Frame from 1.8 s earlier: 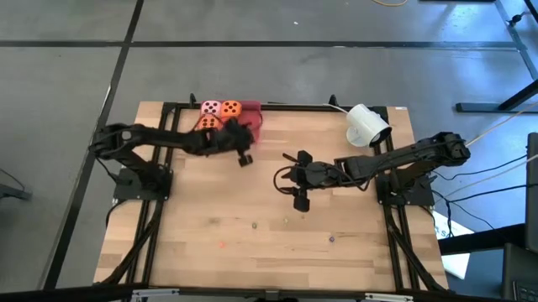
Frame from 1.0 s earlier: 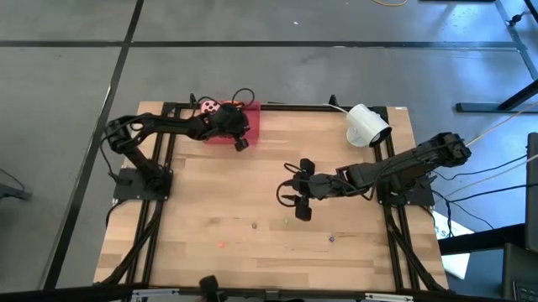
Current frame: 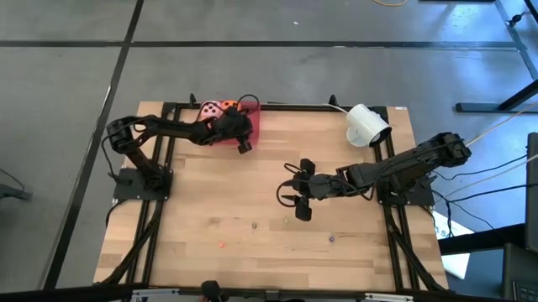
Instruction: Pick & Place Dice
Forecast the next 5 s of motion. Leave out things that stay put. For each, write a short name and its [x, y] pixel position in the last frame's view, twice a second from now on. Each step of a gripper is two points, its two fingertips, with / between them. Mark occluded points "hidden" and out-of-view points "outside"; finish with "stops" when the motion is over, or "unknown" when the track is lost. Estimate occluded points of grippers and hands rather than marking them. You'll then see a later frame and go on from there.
small blue die: [331, 239] [331, 239] [331, 239] hidden hidden hidden hidden hidden hidden hidden [262, 123]
robot's left gripper: [249, 122]/[252, 128] [250, 132]/[253, 139] [244, 169]/[245, 177] [244, 176]/[244, 184] [244, 176]/[244, 184] [249, 174]/[249, 182] [250, 174]/[250, 182] [250, 174]/[250, 182] [250, 171]/[250, 179] [232, 152]/[234, 160] [223, 141]/[226, 149]
robot's right gripper: [282, 196]/[284, 185] [282, 196]/[284, 186] [284, 197]/[286, 187] [326, 239]/[330, 231] [330, 244]/[335, 237] [328, 243]/[335, 236] [330, 244]/[336, 236] [330, 240]/[334, 235] [309, 225]/[311, 222] [278, 182]/[280, 179] [262, 133]/[264, 131]

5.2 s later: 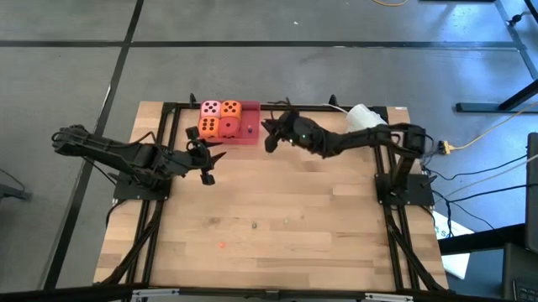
robot's right gripper: [262, 123]/[264, 121] [249, 121]/[252, 119] [245, 123]/[250, 118] [243, 128]/[248, 121] [242, 116]/[244, 113] [244, 129]/[249, 118] [252, 125]/[259, 118] [254, 125]/[261, 118] [251, 132]/[257, 122] [249, 142]/[253, 131] [247, 142]/[250, 131]

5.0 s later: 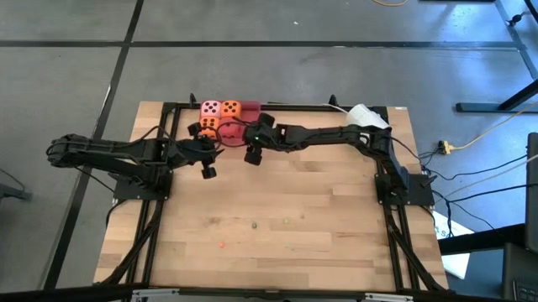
robot's left gripper: [221, 139]/[224, 147] [230, 136]/[232, 144] [232, 126]/[234, 132] [242, 120]/[245, 126] [248, 117]/[251, 123] [244, 114]/[247, 120] [241, 123]/[243, 130] [235, 159]/[235, 166] [232, 202]/[230, 209] [226, 236]/[222, 243] [226, 245]/[221, 251]
robot's right gripper: [247, 142]/[250, 131] [247, 142]/[249, 131] [246, 141]/[247, 130] [246, 132]/[250, 121] [245, 134]/[247, 124] [247, 129]/[250, 119] [269, 138]/[272, 127] [292, 160]/[293, 150] [292, 186]/[292, 176] [291, 184]/[291, 174] [290, 180]/[290, 170]

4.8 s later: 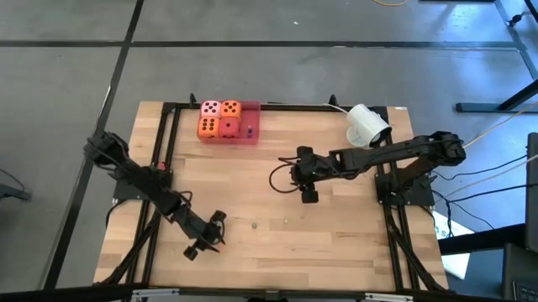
robot's left gripper: [224, 246]/[219, 252] [226, 244]/[222, 250] [225, 244]/[220, 251] [223, 245]/[220, 249] [234, 232]/[232, 235] [251, 174]/[251, 176] [252, 124]/[253, 127] [248, 116]/[250, 118] [245, 118]/[247, 123] [252, 122]/[254, 128] [250, 153]/[250, 160]

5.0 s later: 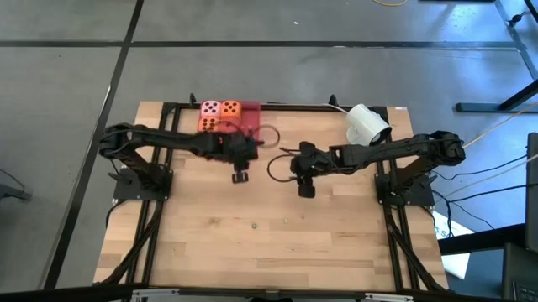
small yellow-green die: [286, 221] [286, 221] [286, 221] [286, 221] [286, 221] [273, 189] [249, 138] hidden hidden hidden hidden
robot's left gripper: [250, 153]/[250, 160] [250, 172]/[251, 179] [253, 178]/[254, 185] [254, 183]/[254, 190] [251, 181]/[251, 188] [239, 169]/[240, 176] [234, 162]/[236, 169] [230, 162]/[231, 170] [229, 162]/[231, 170] [230, 163]/[232, 170] [237, 175]/[237, 182]
robot's right gripper: [290, 178]/[290, 169] [285, 216]/[283, 206] [284, 226]/[283, 216] [285, 225]/[285, 217] [285, 222]/[285, 218] [272, 186]/[272, 182] [243, 134]/[244, 130] [247, 127]/[248, 124] [246, 129]/[249, 123] [244, 133]/[247, 126] [260, 137]/[263, 130]

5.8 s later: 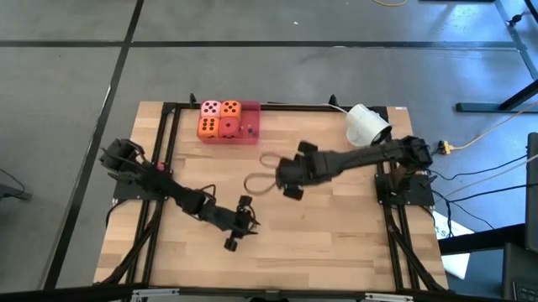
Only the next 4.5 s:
robot's left gripper: [260, 227]/[258, 234] [258, 232]/[255, 240] [258, 224]/[256, 231] [257, 223]/[255, 230] [256, 224]/[255, 229] [258, 225]/[257, 228] [258, 202]/[258, 205] [253, 138]/[254, 141] [254, 117]/[255, 120] [249, 120]/[250, 123]
robot's right gripper: [291, 171]/[294, 163] [308, 187]/[312, 180] [312, 186]/[315, 179] [312, 187]/[316, 180] [312, 187]/[316, 180] [312, 187]/[316, 180] [310, 189]/[314, 182] [307, 191]/[311, 184] stops

